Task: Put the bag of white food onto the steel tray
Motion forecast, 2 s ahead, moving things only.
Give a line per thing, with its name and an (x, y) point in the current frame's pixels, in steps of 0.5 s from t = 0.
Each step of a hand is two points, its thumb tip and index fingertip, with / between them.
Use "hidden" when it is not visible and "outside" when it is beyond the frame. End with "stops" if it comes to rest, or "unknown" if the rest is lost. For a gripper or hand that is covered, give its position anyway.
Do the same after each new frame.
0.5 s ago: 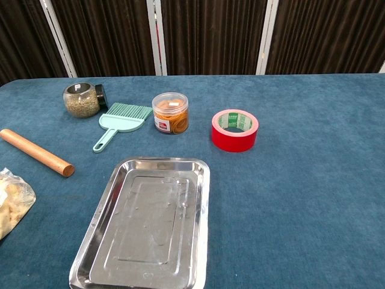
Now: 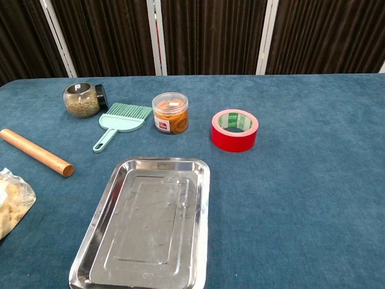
plastic bag of white food: (10, 203) (10, 203) (11, 203) (53, 154) (135, 221)
black and white robot hand: outside outside (8, 207)/(19, 176) (54, 149)/(67, 96) (100, 154)/(128, 73)

